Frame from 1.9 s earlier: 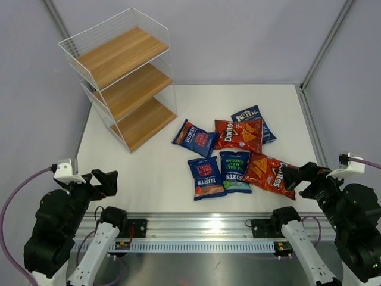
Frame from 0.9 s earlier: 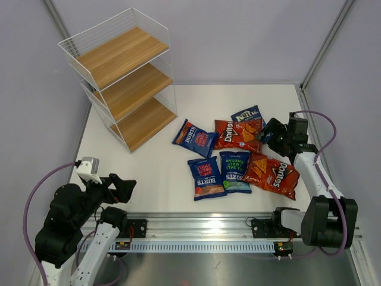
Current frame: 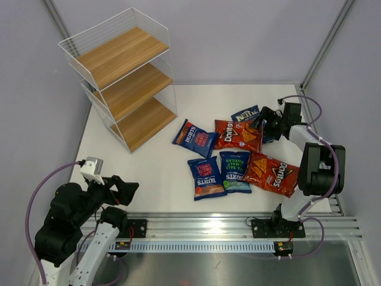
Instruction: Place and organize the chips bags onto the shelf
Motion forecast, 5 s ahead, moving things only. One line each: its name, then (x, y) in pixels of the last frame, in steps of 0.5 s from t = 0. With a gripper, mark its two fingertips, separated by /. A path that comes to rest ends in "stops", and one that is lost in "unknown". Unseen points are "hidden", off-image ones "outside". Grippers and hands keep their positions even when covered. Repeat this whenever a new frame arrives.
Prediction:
red Doritos bag: (239, 135) (235, 134) (233, 134) (235, 132) (249, 123) (246, 116) (244, 125) (247, 140) (245, 150) (235, 147) (223, 141)
robot's left gripper: (118, 179)/(138, 183) (118, 179)/(138, 183) (119, 178)/(139, 182) (119, 178)/(139, 182) (127, 172)/(145, 176) (155, 152)/(163, 152) (181, 142)/(186, 145) (215, 134)/(217, 142) (226, 148)/(213, 160) (207, 150)/(206, 152) (198, 143)/(198, 145)
robot's right gripper: (250, 127)/(263, 134) (244, 128)/(255, 135) (245, 131)/(255, 138) (248, 133)/(249, 134) (259, 113)/(259, 113) (256, 104)/(256, 104) (256, 114)/(256, 114) (260, 129)/(260, 129) (260, 136)/(260, 136) (258, 133)/(258, 131) (257, 136)/(256, 117)

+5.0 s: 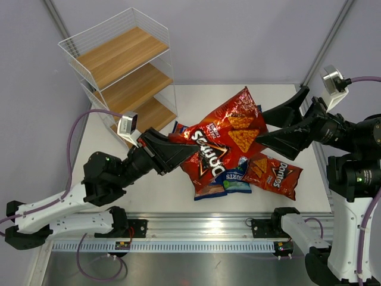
red Doritos bag: (221, 140) (193, 113) (138, 57) (140, 48) (142, 39) (131, 33) (137, 30) (134, 29) (134, 31) stops
robot's left gripper: (197, 143)/(197, 145) (173, 122)/(173, 123) (130, 69)/(131, 67) (121, 33)/(122, 30) (146, 40)/(148, 37) (132, 36)/(133, 33) (137, 34)/(138, 31) (135, 33)/(137, 28) (134, 47)/(142, 22) (130, 56)/(141, 32) (123, 54)/(138, 33)
robot's right gripper: (257, 135)/(256, 116) (277, 119)/(296, 112) (276, 124)/(296, 120) (275, 140)/(294, 134) (268, 153)/(279, 143) (266, 153)/(276, 142) (265, 150)/(275, 139) (264, 149)/(274, 138) (266, 151)/(275, 140) (264, 150)/(272, 139) (233, 137)/(246, 142)

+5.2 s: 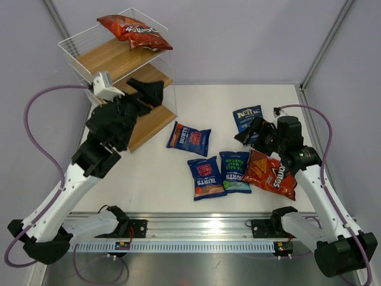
robot's left gripper: (144, 91)/(162, 80) (162, 159)/(182, 163) (152, 170)/(170, 178) (183, 165)/(199, 174) (249, 160)/(267, 169) (242, 165)/(261, 172) (228, 154)/(247, 160) (227, 159)/(245, 167) (244, 160)/(262, 166) (247, 167)/(265, 172) (255, 168)/(263, 170)
robot's right gripper: (236, 137)/(252, 145) (281, 146)/(291, 164) (299, 156)/(308, 176) (303, 156)/(312, 177) (309, 144)/(320, 166) (302, 145)/(318, 164) (290, 158)/(303, 176) (290, 159)/(301, 178) (308, 152)/(317, 173) (307, 148)/(317, 170) (305, 147)/(316, 168)

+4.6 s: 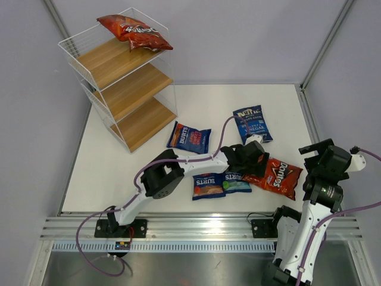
red Doritos bag: (272, 175) (268, 174) (246, 147) (225, 125) (218, 126) (222, 131) (224, 124) (192, 88) (143, 53) (113, 44) (105, 46)
robot's left gripper: (244, 167)/(263, 172) (257, 168)/(260, 169) (236, 133)/(236, 133) (213, 123)/(213, 123) (209, 126)/(209, 126) (210, 134)/(210, 135) (175, 108)/(191, 119) (110, 134)/(132, 138) (111, 156)/(127, 175) (121, 157)/(138, 173) (121, 156)/(138, 172)
robot's right gripper: (306, 148)/(316, 169) (305, 147)/(315, 168) (283, 130)/(297, 143) (250, 120)/(251, 125) (241, 127)/(232, 130) (238, 136)/(235, 136) (238, 125)/(237, 125) (214, 87)/(214, 88) (145, 49)/(148, 51) (122, 51)/(127, 52) (111, 59)/(116, 59)

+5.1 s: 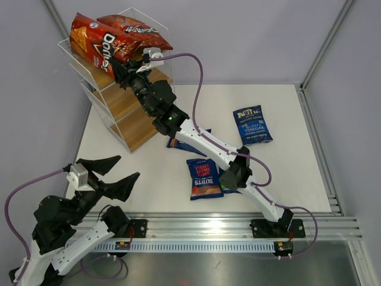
red Doritos bag: (104, 45) (104, 48) (107, 51) (106, 52) (100, 55) stops
robot's left gripper: (121, 156)/(138, 172) (121, 157)/(139, 172) (121, 157)/(138, 172) (121, 157)/(139, 172) (121, 157)/(139, 172) (121, 157)/(138, 172) (119, 156)/(137, 170) (115, 145)/(137, 148) (125, 147)/(145, 148) (135, 152)/(155, 154) (137, 153)/(157, 156)
robot's right gripper: (111, 59)/(116, 58) (104, 62)/(118, 59) (101, 70)/(120, 65) (119, 61)/(129, 60) (118, 63)/(122, 62) (122, 68)/(129, 67) (124, 68)/(138, 66) (192, 87)/(215, 83) (233, 142)/(254, 141) (210, 161)/(228, 160) (205, 142)/(218, 142)

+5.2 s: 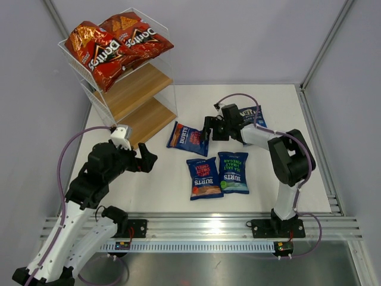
blue Burts sweet chilli bag: (189, 139) (189, 139) (187, 137) (187, 128) (181, 105) (163, 85) (150, 78) (145, 77) stops
robot's left gripper: (137, 153)/(157, 156) (138, 153)/(157, 156) (138, 153)/(157, 157) (135, 152)/(154, 156) (110, 151)/(132, 153) (103, 152)/(126, 150) (102, 153)/(125, 150) (102, 153)/(124, 151) (102, 153)/(124, 151) (102, 153)/(125, 150) (134, 152)/(152, 152)
robot's right gripper: (200, 138)/(213, 139) (195, 138)/(205, 140) (197, 141)/(199, 142) (198, 130)/(199, 130) (197, 114)/(198, 114) (175, 87)/(176, 88) (159, 81)/(161, 82) (152, 78)/(155, 81) (147, 71)/(162, 82) (164, 90)/(180, 98) (221, 134)/(237, 137)

